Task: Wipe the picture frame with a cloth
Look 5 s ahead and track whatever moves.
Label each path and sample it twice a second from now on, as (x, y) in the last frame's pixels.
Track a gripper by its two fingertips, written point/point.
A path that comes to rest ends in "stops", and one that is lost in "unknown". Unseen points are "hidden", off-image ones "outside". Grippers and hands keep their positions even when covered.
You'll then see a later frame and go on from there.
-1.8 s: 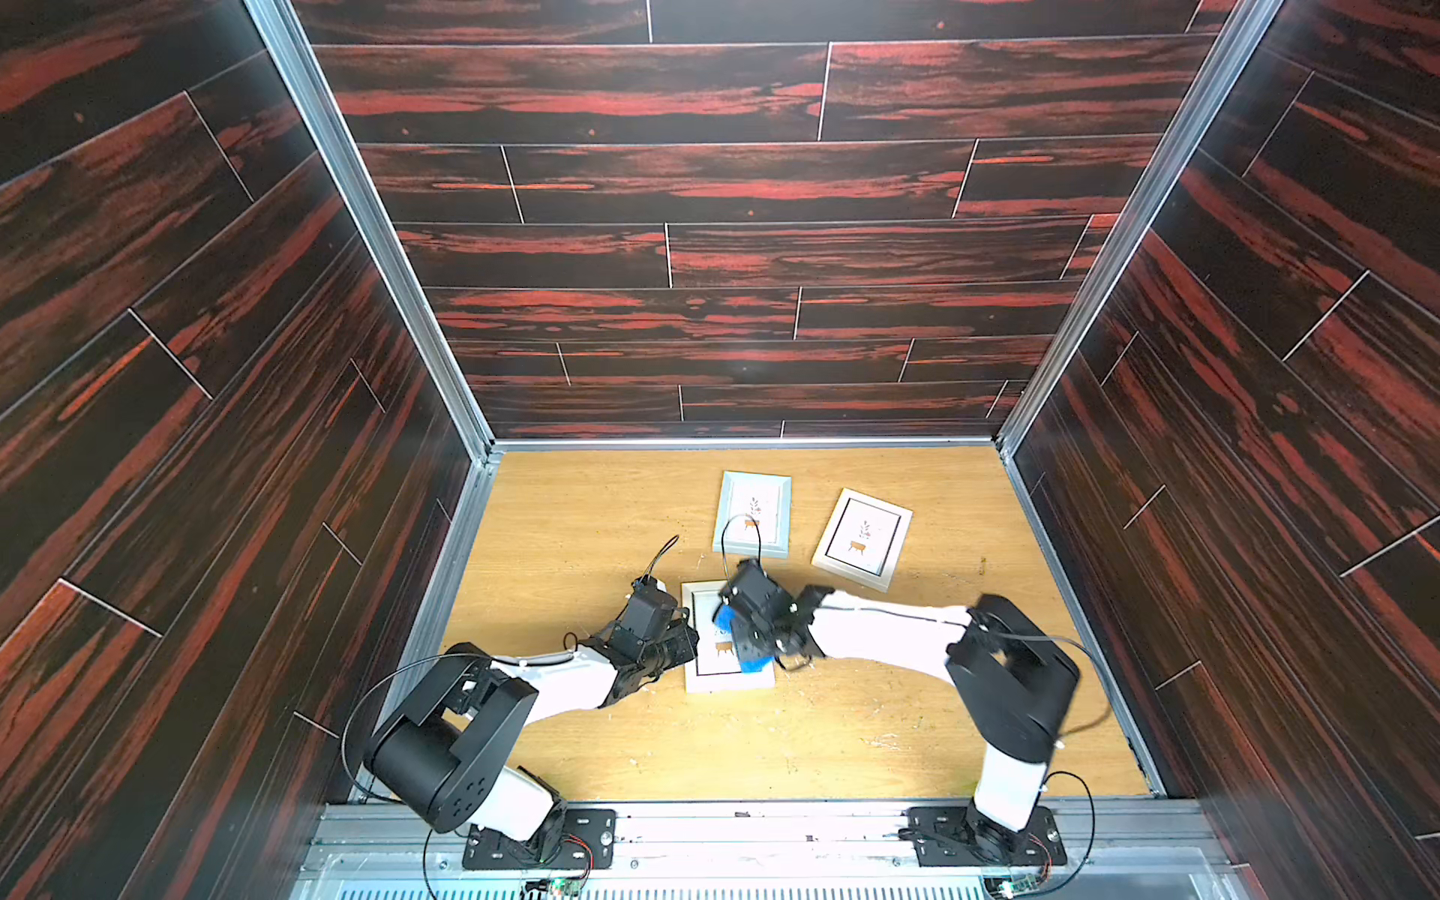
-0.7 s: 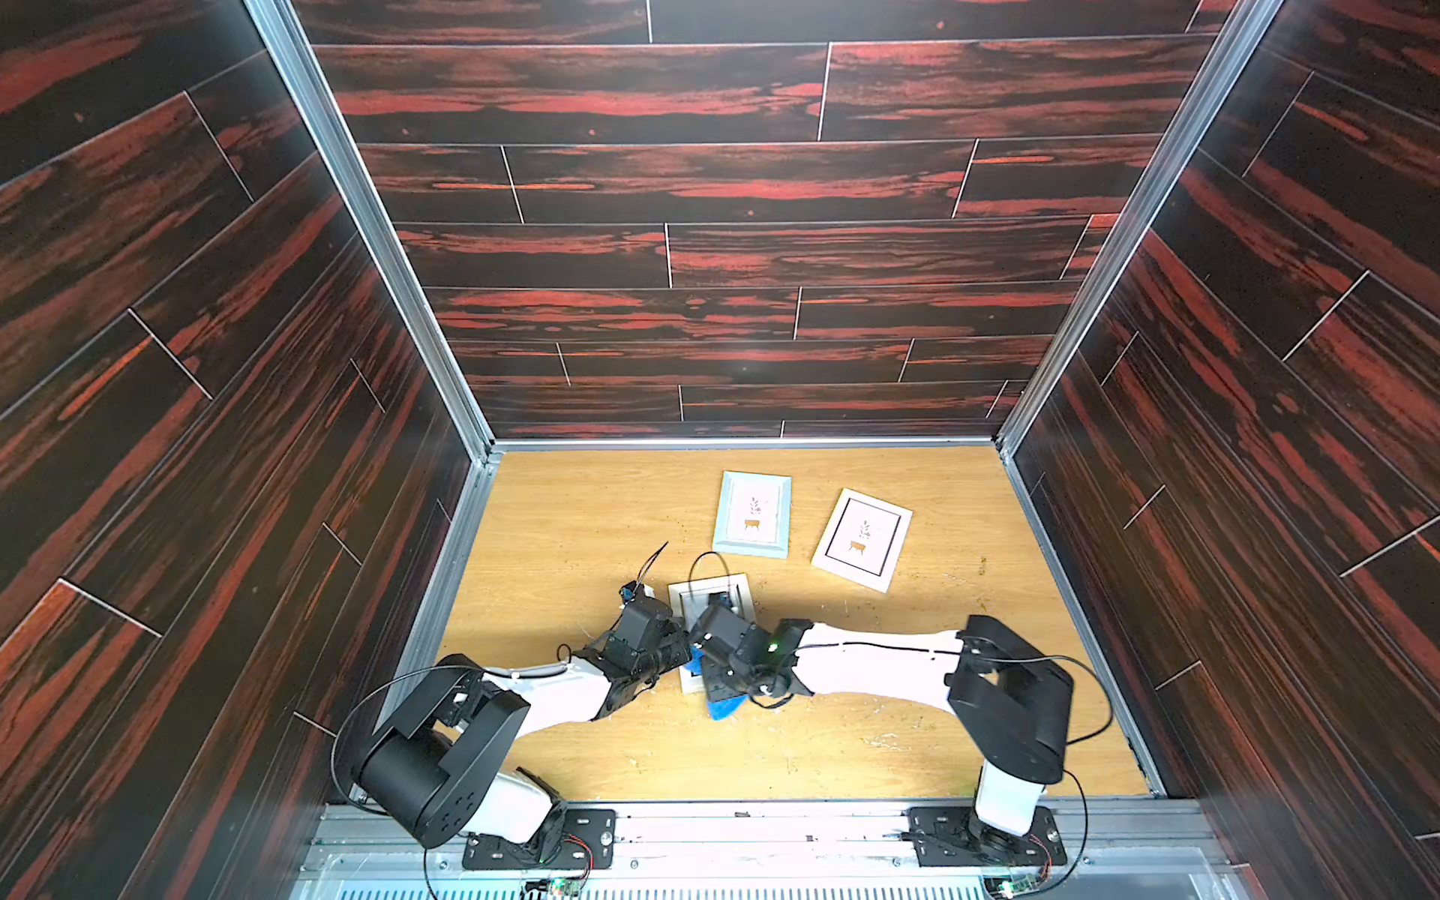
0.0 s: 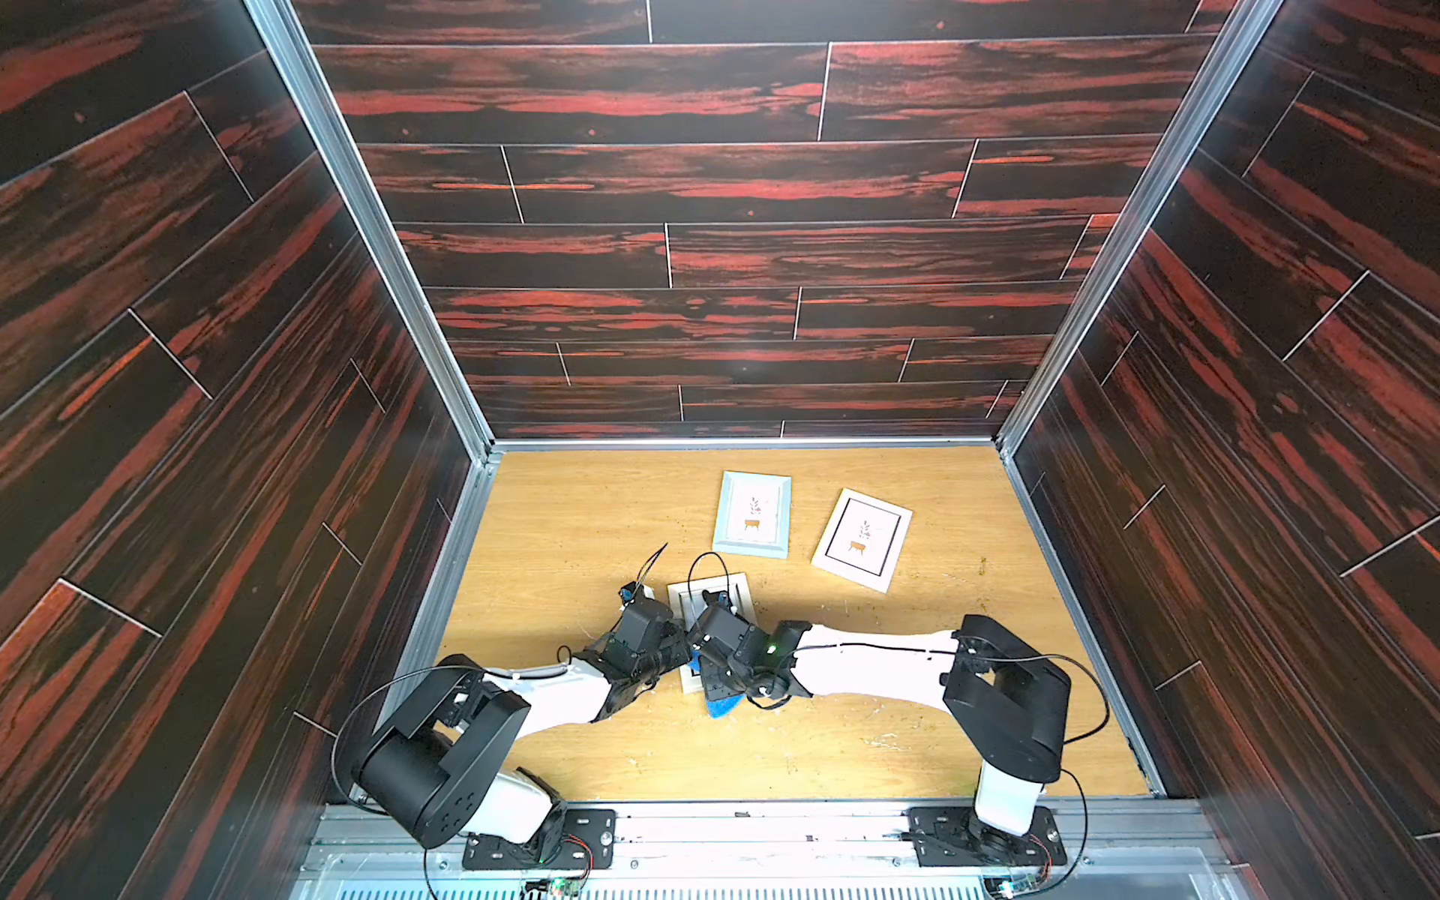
blue cloth: (713, 682) (720, 675) (742, 619) (749, 646) (725, 608) (731, 624) (733, 619) (695, 594) (724, 588) (723, 588) (710, 596)
robot's right gripper: (714, 673)/(718, 672) (721, 667)/(725, 665) (745, 616)/(749, 616) (753, 639)/(757, 638) (736, 605)/(740, 604) (733, 599)/(737, 598) (738, 614)/(742, 613) (701, 593)/(704, 592) (696, 598)/(700, 598) (703, 594)/(707, 593) (724, 593)/(728, 593)

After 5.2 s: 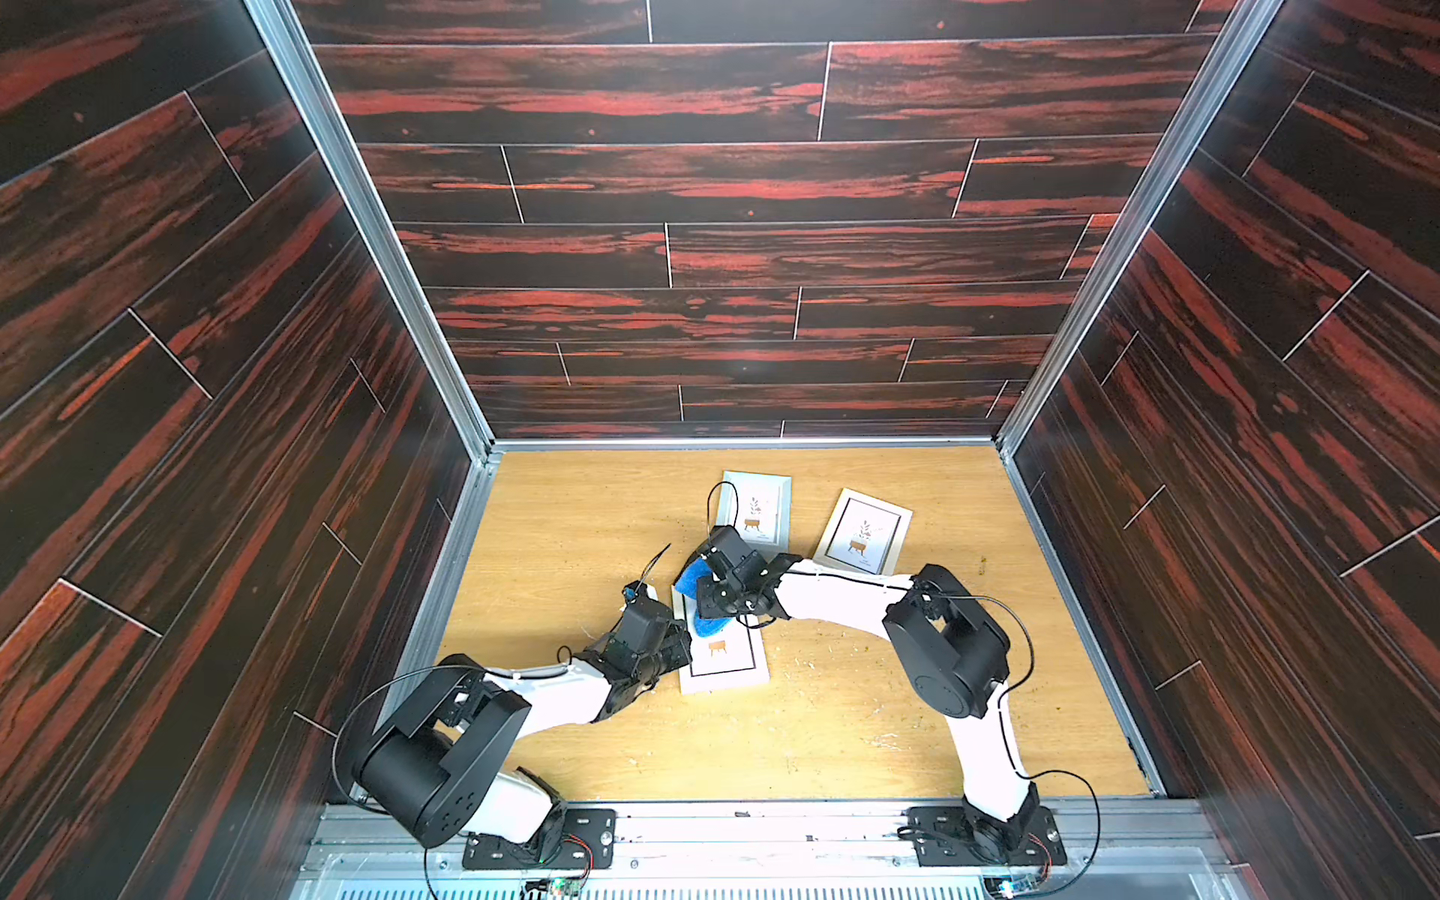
blue cloth: (704, 598) (723, 594) (725, 596) (726, 603) (729, 609) (708, 612) (689, 620) (686, 623) (605, 614) (636, 633) (665, 633)
robot's left gripper: (678, 646)/(689, 641) (678, 647)/(689, 643) (677, 650)/(689, 645) (674, 653)/(688, 648) (649, 654)/(678, 646) (664, 622)/(694, 618) (681, 613)/(698, 612) (687, 610)/(690, 610) (604, 597)/(608, 595) (639, 617)/(643, 615) (687, 600)/(692, 599)
robot's right gripper: (706, 599)/(710, 599) (708, 603)/(711, 602) (726, 601)/(730, 601) (734, 603)/(737, 603) (738, 613)/(742, 612) (701, 624)/(704, 622) (690, 644)/(692, 641) (690, 643)/(699, 634) (724, 614)/(748, 606) (747, 649)/(773, 645) (747, 646)/(761, 644)

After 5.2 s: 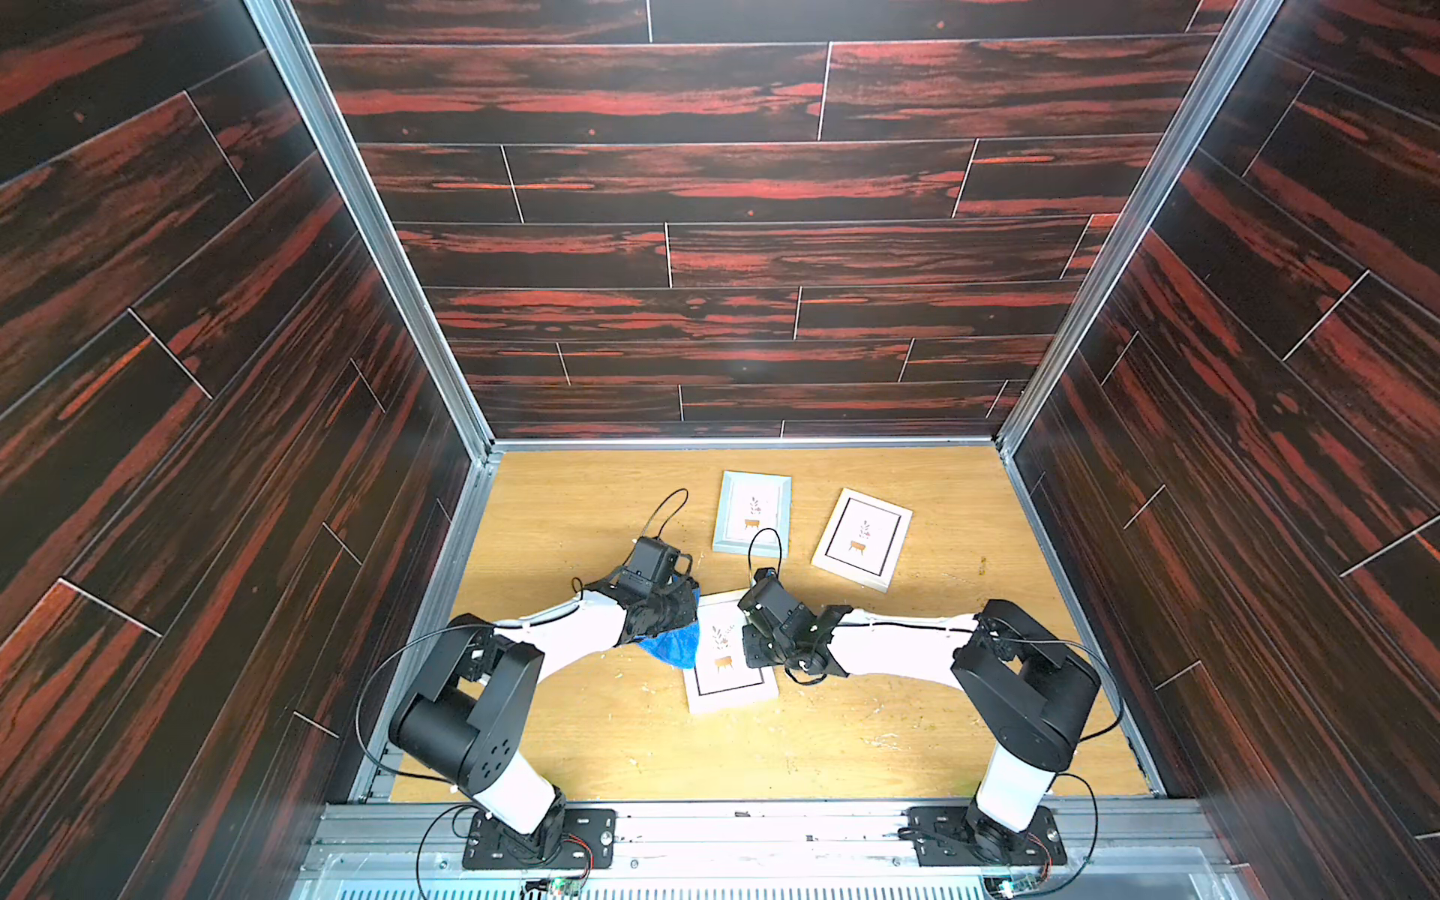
blue cloth: (673, 632) (680, 634) (680, 631) (678, 650) (681, 677) (702, 682) (698, 682) (685, 662) (709, 628) (710, 616) (711, 613)
robot's left gripper: (687, 611)/(692, 610) (692, 614)/(697, 613) (698, 636)/(703, 635) (702, 658)/(707, 657) (691, 625)/(696, 624) (720, 662)/(725, 661) (705, 661)/(709, 659) (700, 647)/(705, 645) (717, 600)/(721, 598) (690, 593)/(694, 591) (713, 588)/(717, 586)

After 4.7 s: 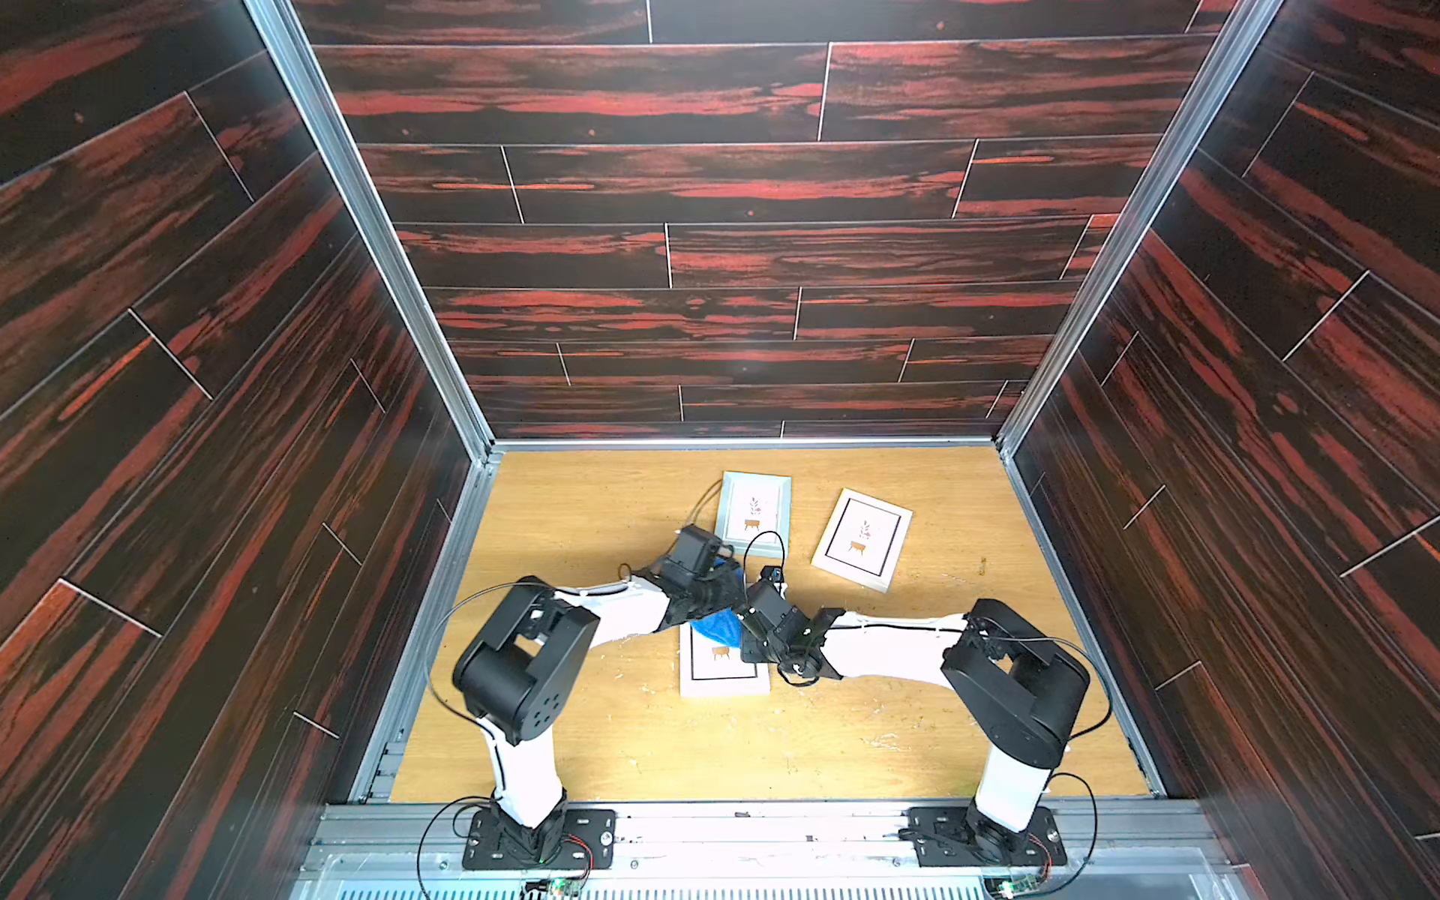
blue cloth: (720, 617) (705, 611) (689, 606) (724, 613) (723, 616) (720, 618) (684, 669) (680, 646) (685, 675) stops
robot's left gripper: (731, 590)/(735, 588) (716, 585)/(720, 583) (701, 587)/(704, 585) (727, 588)/(731, 587) (743, 592)/(747, 590) (728, 591)/(732, 589) (697, 633)/(702, 632) (698, 608)/(702, 607) (702, 637)/(706, 636) (712, 660)/(716, 659) (708, 663)/(712, 661)

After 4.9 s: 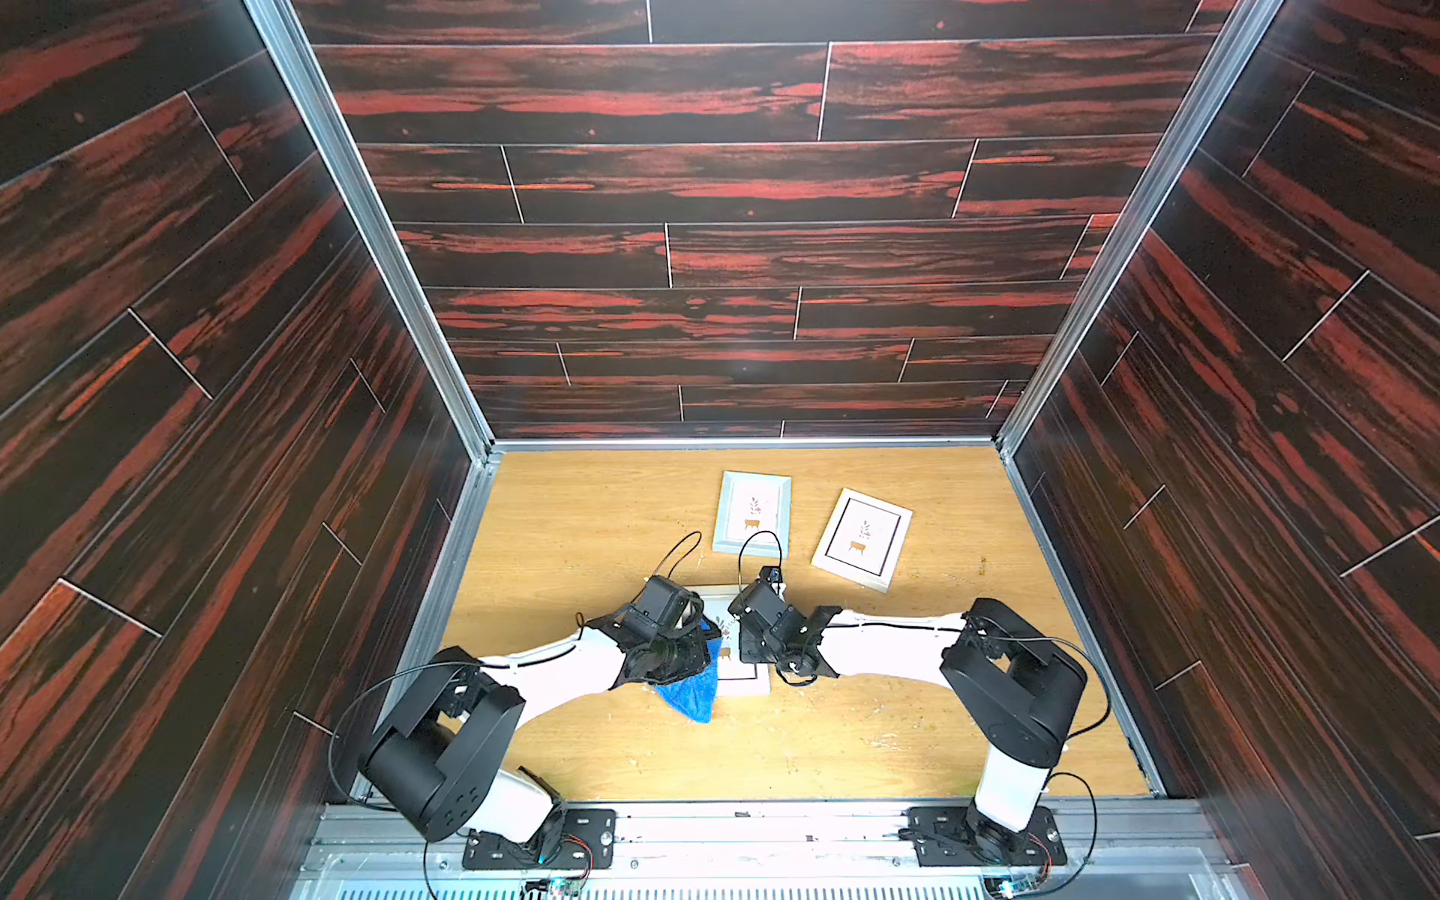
blue cloth: (691, 682) (690, 683) (689, 683) (692, 670) (701, 637) (708, 619) (696, 609) (710, 600) (727, 596) (724, 594) (731, 605)
robot's left gripper: (703, 662)/(708, 660) (716, 664)/(721, 663) (718, 664)/(723, 663) (717, 662)/(722, 661) (688, 613)/(692, 611) (733, 598)/(737, 596) (703, 590)/(707, 589) (713, 580)/(716, 579) (730, 575)/(732, 575) (713, 583)/(724, 579) (665, 636)/(687, 629)
robot's right gripper: (749, 639)/(762, 639) (749, 639)/(762, 639) (750, 639)/(763, 639) (750, 639)/(763, 639) (750, 639)/(763, 639) (751, 639)/(764, 638) (757, 638)/(780, 637) (736, 622)/(764, 616) (713, 629)/(736, 619) (726, 609)/(729, 608) (736, 636)/(741, 635)

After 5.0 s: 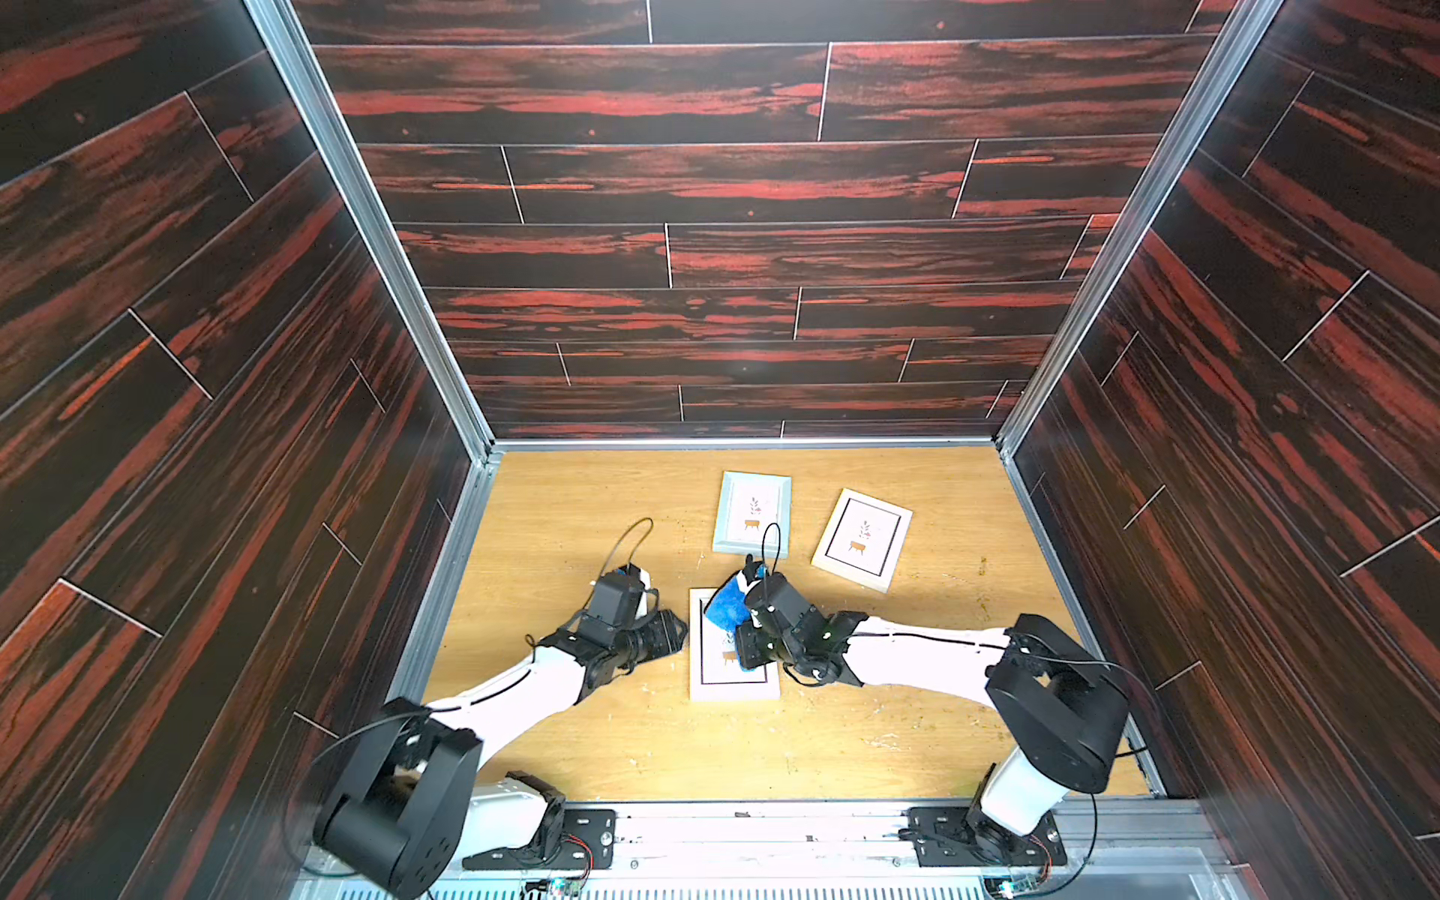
robot's left gripper: (665, 636)/(687, 629) (681, 659)/(699, 654) (686, 656)/(701, 652) (690, 652)/(704, 648) (690, 650)/(703, 647) (688, 651)/(701, 648) (687, 651)/(701, 648) (684, 653)/(699, 650) (679, 657)/(700, 654) (688, 655)/(713, 655) (697, 658)/(716, 659)
robot's right gripper: (736, 636)/(741, 635) (730, 620)/(735, 619) (733, 626)/(737, 625) (719, 620)/(723, 620) (714, 643)/(719, 642) (708, 654)/(712, 654) (718, 655)/(722, 655) (730, 648)/(735, 648) stops

